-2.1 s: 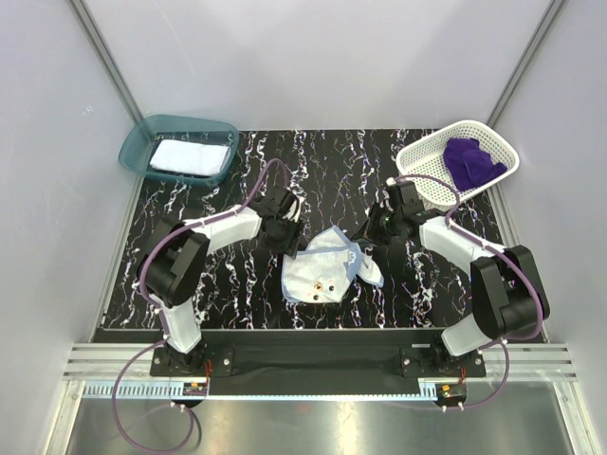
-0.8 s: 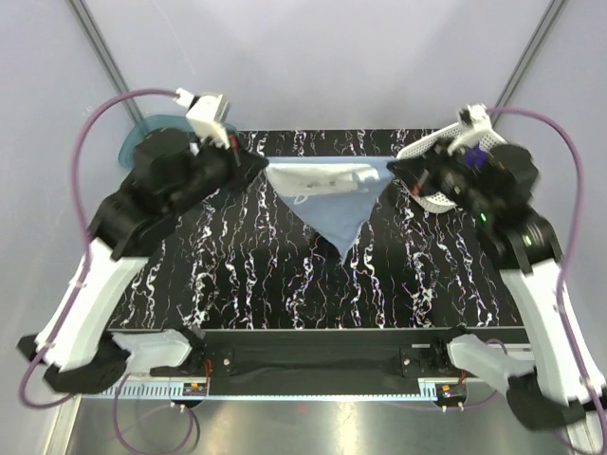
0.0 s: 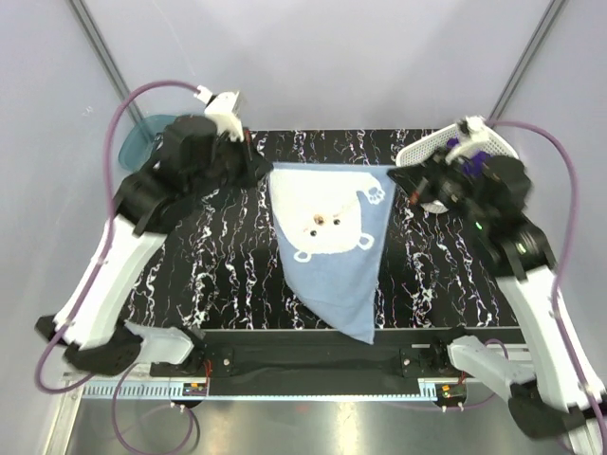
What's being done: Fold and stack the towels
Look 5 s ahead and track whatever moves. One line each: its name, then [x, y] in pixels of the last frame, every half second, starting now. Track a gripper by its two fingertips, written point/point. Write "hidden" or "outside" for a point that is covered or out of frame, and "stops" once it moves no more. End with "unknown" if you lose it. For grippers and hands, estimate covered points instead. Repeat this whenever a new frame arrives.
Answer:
blue and white bear towel: [331, 242] [319, 220] [319, 212] [320, 215] [316, 241] [309, 235] [311, 235] [312, 238] [311, 250] stops
left gripper: [271, 169]/[272, 166] [271, 154]/[274, 151] [279, 148]/[282, 145] [268, 166]/[269, 163] [260, 190]/[261, 186] [263, 150]/[265, 148] [267, 168]/[269, 166] [269, 189]/[272, 187] [266, 227]/[269, 225] [264, 259]/[267, 256] [265, 263]/[269, 260]
right gripper: [388, 172]/[389, 174] [354, 153]/[357, 157] [350, 144]/[353, 147] [363, 167]/[365, 171] [370, 200]/[371, 204] [352, 152]/[354, 156] [351, 172]/[353, 175] [352, 195]/[355, 198] [350, 235]/[354, 238] [348, 264]/[352, 267] [344, 272]/[349, 275]

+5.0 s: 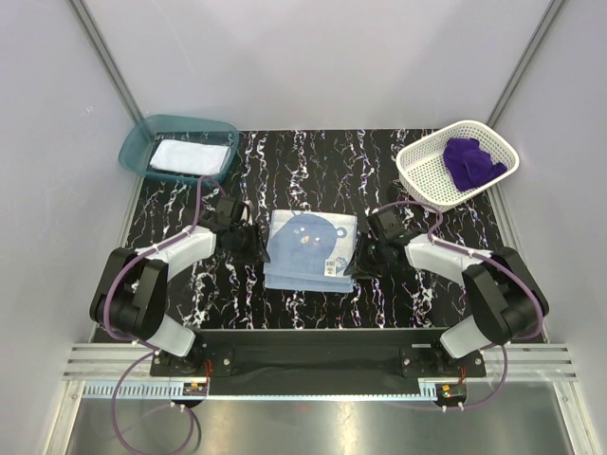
left gripper: [266, 264]/[269, 261] [265, 266]/[269, 264] [264, 269]/[269, 267] [263, 270]/[267, 268] [266, 268]/[271, 266] [267, 268]/[271, 266] [267, 268]/[271, 266] [264, 278]/[268, 276] [264, 290]/[270, 288] [272, 237]/[283, 235] [268, 225]/[281, 226]
right gripper: [344, 273]/[349, 276] [345, 275]/[350, 277] [345, 275]/[350, 277] [345, 272]/[350, 274] [346, 272]/[351, 274] [346, 271]/[351, 273] [345, 268]/[350, 270] [351, 276]/[356, 278] [351, 284]/[358, 286] [331, 236]/[342, 237] [333, 223]/[346, 223]

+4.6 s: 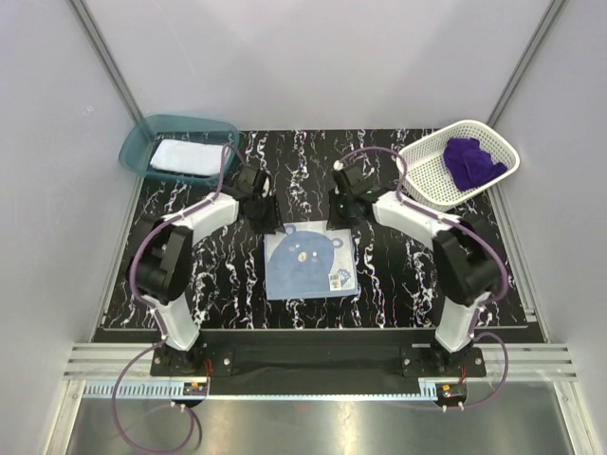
blue and white bear towel: [310, 260] [312, 256] [314, 253] [315, 252] [315, 252] [316, 251] [317, 251] [317, 251] [317, 246] [318, 242] [318, 248]
left gripper: [273, 233]/[285, 232] [266, 222]/[279, 224] [260, 212]/[273, 216] [261, 213]/[273, 219] [265, 213]/[274, 217] [268, 213]/[275, 215] [272, 214]/[277, 216] [274, 219]/[279, 220] [273, 216]/[278, 217] [272, 213]/[277, 214] [271, 234]/[276, 234]
right gripper: [327, 228]/[340, 228] [336, 221]/[348, 221] [344, 213]/[356, 213] [347, 211]/[358, 213] [350, 212]/[358, 214] [353, 213]/[358, 215] [354, 213]/[358, 215] [354, 213]/[359, 215] [358, 212]/[362, 214] [361, 212]/[366, 214] [362, 234]/[366, 236]

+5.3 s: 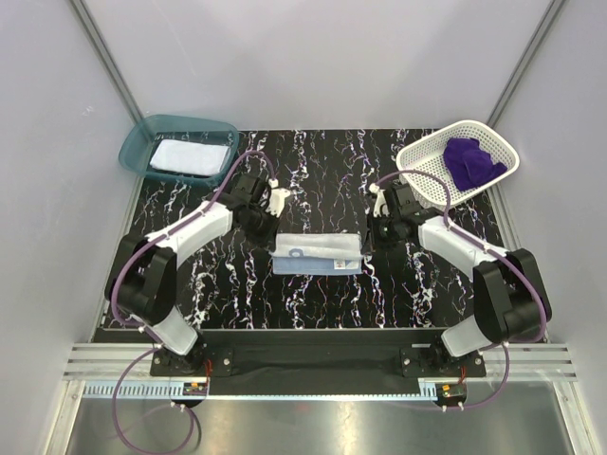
blue and white bear towel: [318, 254] [318, 256] [318, 256] [318, 256] [320, 256] [314, 243] [270, 192] [231, 165] [202, 153] [193, 160] [191, 159]
left gripper: [270, 250]/[275, 250] [268, 265]/[273, 268] [269, 265]/[279, 265] [271, 260]/[282, 259] [278, 258]/[286, 258] [280, 233]/[285, 233] [246, 177]/[252, 175] [206, 155]/[212, 152] [177, 149]/[184, 145] [174, 156]/[184, 153] [225, 153]/[236, 150]
right gripper: [361, 251]/[366, 253] [359, 267]/[365, 269] [359, 267]/[366, 269] [357, 263]/[366, 265] [351, 255]/[367, 259] [348, 249]/[367, 255] [344, 232]/[360, 238] [336, 230]/[352, 233] [330, 227]/[346, 229] [329, 217]/[345, 219] [355, 181]/[369, 185]

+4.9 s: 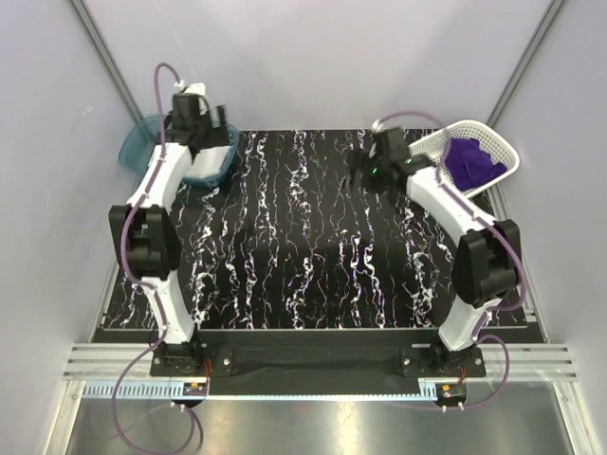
purple towel: [471, 164] [471, 165] [469, 161] [414, 136] [359, 214] [343, 263] [345, 264] [347, 267] [343, 262] [329, 258] [325, 258]
left gripper: [218, 144]/[229, 141] [266, 211]/[279, 202] [278, 224]/[293, 214] [262, 221]/[277, 204] [257, 242]/[273, 228] [278, 251]/[295, 243] [310, 257]/[328, 253] [328, 265]/[338, 263] [314, 249]/[322, 247] [278, 247]/[285, 244] [264, 251]/[274, 247]
right gripper: [342, 185]/[357, 189] [433, 155]/[446, 164] [456, 151]/[462, 155] [423, 142]/[427, 146] [366, 224]/[378, 227] [348, 255]/[363, 258] [364, 244]/[376, 249] [372, 246]/[381, 251] [374, 244]/[382, 249] [376, 238]/[384, 243] [369, 231]/[380, 236]

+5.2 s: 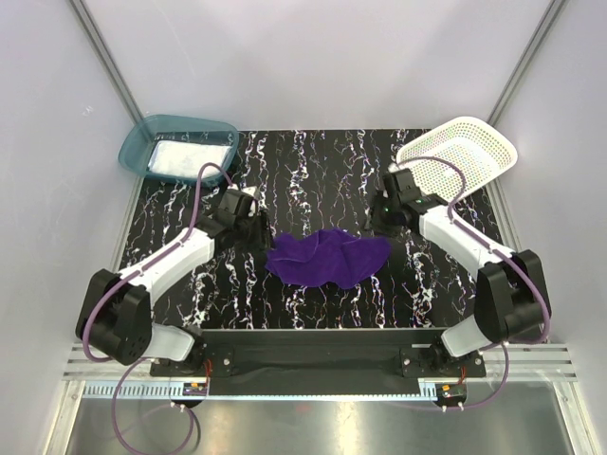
purple towel: [326, 258] [326, 258] [326, 258] [326, 258] [328, 255] [337, 245] [338, 251] [339, 256] stops
left gripper: [264, 252]/[275, 247] [232, 251]/[247, 239] [227, 252]/[242, 238] [230, 252]/[246, 240] [239, 248]/[258, 236] [253, 225]/[274, 214] [278, 221]/[298, 214] [299, 220]/[317, 218] [297, 238]/[314, 235] [289, 232]/[306, 228] [285, 239]/[303, 232]
right gripper: [365, 228]/[377, 234] [286, 246]/[297, 253] [269, 250]/[279, 255] [279, 248]/[287, 252] [303, 233]/[308, 235] [317, 188]/[321, 192] [346, 225]/[353, 228] [370, 257]/[380, 259] stops

